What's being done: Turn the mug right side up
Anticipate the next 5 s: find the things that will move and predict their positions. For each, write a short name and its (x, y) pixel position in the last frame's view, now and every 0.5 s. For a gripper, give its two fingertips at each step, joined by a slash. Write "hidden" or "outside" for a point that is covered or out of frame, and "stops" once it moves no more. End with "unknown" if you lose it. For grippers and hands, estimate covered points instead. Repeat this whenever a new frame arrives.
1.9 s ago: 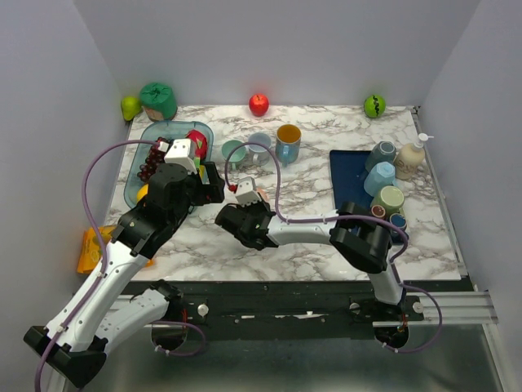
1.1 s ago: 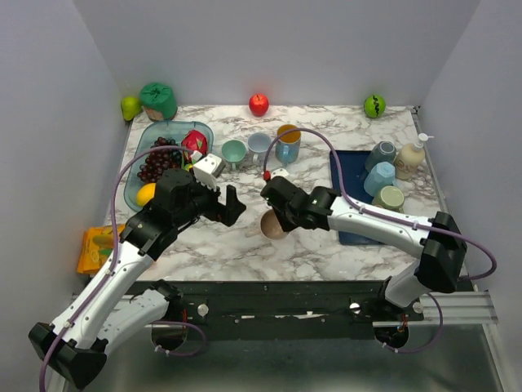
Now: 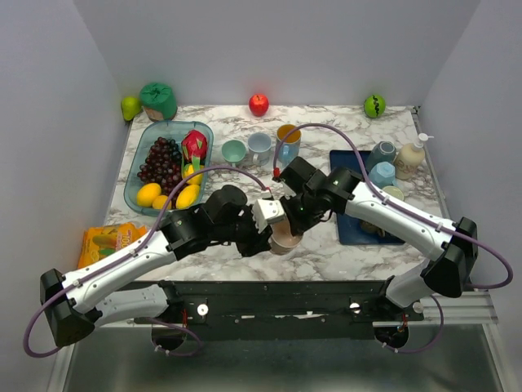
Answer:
pink mug: (284, 237) (285, 233) (270, 216) (241, 203) (229, 194) hidden (229, 189) stops
robot's left gripper: (268, 239)/(271, 248) (270, 239)/(270, 239) (254, 231)/(255, 232) (239, 218)/(240, 219) (229, 200)/(230, 200) (220, 197)/(236, 196) (214, 190)/(239, 189) (218, 184)/(244, 185) stops
robot's right gripper: (293, 234)/(295, 232) (295, 229)/(298, 227) (273, 220)/(286, 216) (302, 191)/(322, 193) (340, 192)/(363, 199) (355, 199)/(381, 208) (361, 220)/(388, 230) (359, 212)/(385, 219) (351, 214)/(375, 221) (349, 223)/(366, 229) (351, 225)/(364, 229)

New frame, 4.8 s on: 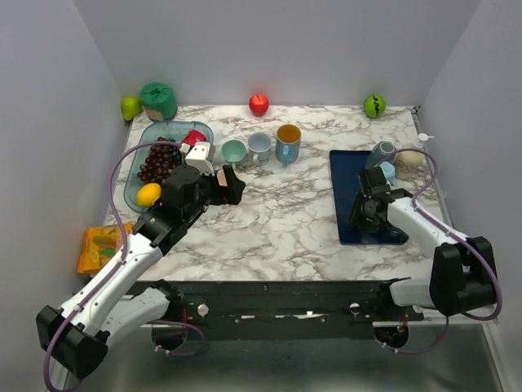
brown patterned mug: (365, 217) (364, 215) (363, 213) (357, 200) (334, 162) (308, 144) (298, 138) (297, 132) (297, 132) (296, 135) (295, 139)
robot's left gripper: (218, 180)/(244, 183) (218, 180)/(244, 183) (218, 180)/(244, 183) (219, 180)/(244, 183) (246, 177)/(265, 184) (283, 163)/(289, 166) (286, 158)/(288, 159) (289, 152)/(291, 153) (294, 150)/(294, 150) (292, 153)/(294, 154) (283, 154)/(285, 154)
robot's right gripper: (350, 225)/(361, 229) (357, 222)/(366, 225) (360, 221)/(363, 222) (361, 216)/(361, 216) (333, 175)/(333, 175) (301, 159)/(301, 159) (294, 156)/(294, 156) (292, 153)/(292, 153) (286, 153)/(286, 153) (285, 157)/(285, 157) (285, 160)/(285, 160)

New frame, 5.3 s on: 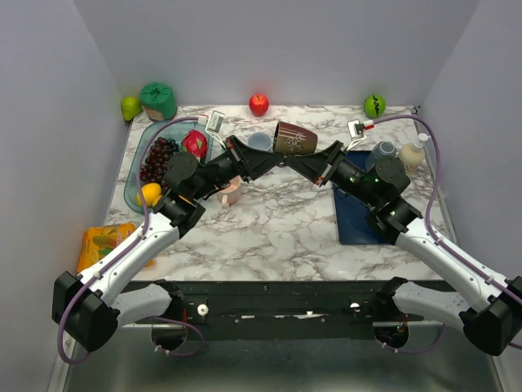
brown patterned mug: (294, 140) (295, 140) (296, 146) (291, 160) (266, 174) hidden hidden hidden (252, 184) stops
dark blue mug: hidden hidden hidden hidden hidden hidden (395, 225) (394, 225) (393, 224) (382, 219) (369, 214)
robot's left gripper: (282, 155)/(283, 155) (284, 156)/(284, 156) (285, 158)/(285, 158) (283, 172)/(283, 172) (258, 182)/(258, 182) (249, 189)/(249, 189) (246, 187)/(254, 188) (242, 181)/(258, 183) (241, 171)/(262, 174) stops
robot's right gripper: (285, 161)/(285, 161) (285, 161)/(285, 161) (286, 162)/(286, 162) (289, 177)/(297, 182) (312, 191)/(334, 203) (352, 197)/(378, 209) (369, 198)/(395, 212) (379, 204)/(406, 218) (385, 215)/(409, 230) (364, 206)/(385, 221) (360, 206)/(382, 220)

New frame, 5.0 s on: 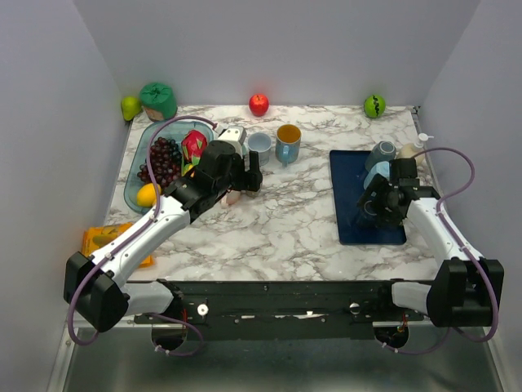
dark blue mug: (369, 214) (366, 215) (362, 215) (359, 212) (356, 209) (352, 204) (338, 181) (313, 152) (302, 138) (302, 134) (300, 132)
robot's left gripper: (238, 172)/(262, 176) (237, 177)/(262, 181) (237, 177)/(262, 182) (237, 177)/(262, 182) (236, 178)/(262, 182) (237, 179)/(262, 183) (246, 180)/(270, 185) (276, 171)/(289, 176) (292, 160)/(295, 161) (295, 154)/(295, 154) (295, 150)/(295, 150)
robot's right gripper: (360, 206)/(380, 220) (358, 205)/(380, 211) (346, 215)/(364, 224) (345, 224)/(354, 227) (349, 217)/(357, 220) (352, 216)/(354, 217) (336, 193)/(337, 193) (311, 167)/(312, 167) (300, 157)/(300, 157) (297, 154)/(297, 154) (294, 152)/(294, 152)

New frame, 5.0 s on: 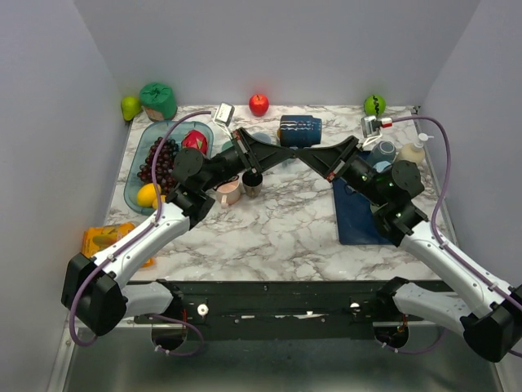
dark blue mug: (300, 131) (300, 149) (286, 179) hidden hidden hidden (275, 185) hidden hidden hidden hidden
large light green mug: (387, 203) hidden hidden (387, 203) (387, 203) (387, 203) (387, 202) (379, 200) (371, 199) (366, 194) (356, 184)
robot's left gripper: (295, 150)/(295, 150) (290, 162)/(291, 162) (278, 187)/(278, 188) (274, 190)/(274, 190) (267, 190)/(274, 194) (266, 180)/(283, 187) (264, 174)/(285, 182) (261, 180)/(282, 190) (261, 181)/(282, 191) (259, 180)/(282, 190) (257, 177)/(282, 186)
robot's right gripper: (294, 152)/(294, 152) (301, 171)/(309, 175) (339, 188)/(359, 200) (363, 197)/(388, 207) (375, 206)/(401, 215) (373, 210)/(400, 216) (379, 207)/(402, 209) (365, 208)/(385, 210) (364, 207)/(377, 210) (370, 210)/(373, 211) (366, 208)/(366, 208)

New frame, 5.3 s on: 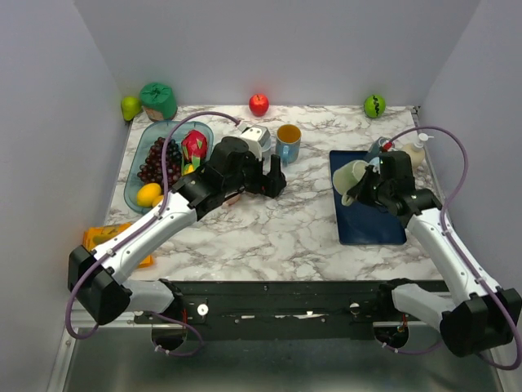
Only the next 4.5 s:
large light green mug: (351, 178) (335, 151) (323, 133) (320, 131) (319, 130) (323, 134) (319, 145) (310, 159) (301, 173) (302, 175)
robot's left gripper: (262, 175)/(286, 183) (277, 171)/(298, 179) (305, 167)/(316, 170) (313, 158)/(316, 159) (314, 157)/(314, 157) (316, 158)/(316, 158) (292, 165)/(295, 166) (297, 179)/(300, 180) (294, 187)/(296, 188) (295, 182)/(304, 186)
robot's right gripper: (353, 193)/(353, 193) (334, 170)/(334, 170) (322, 154)/(322, 154) (319, 155)/(319, 155) (318, 157)/(318, 157) (315, 158)/(316, 158) (330, 175)/(344, 180) (346, 186)/(365, 197) (348, 192)/(370, 202) (351, 197)/(377, 205)

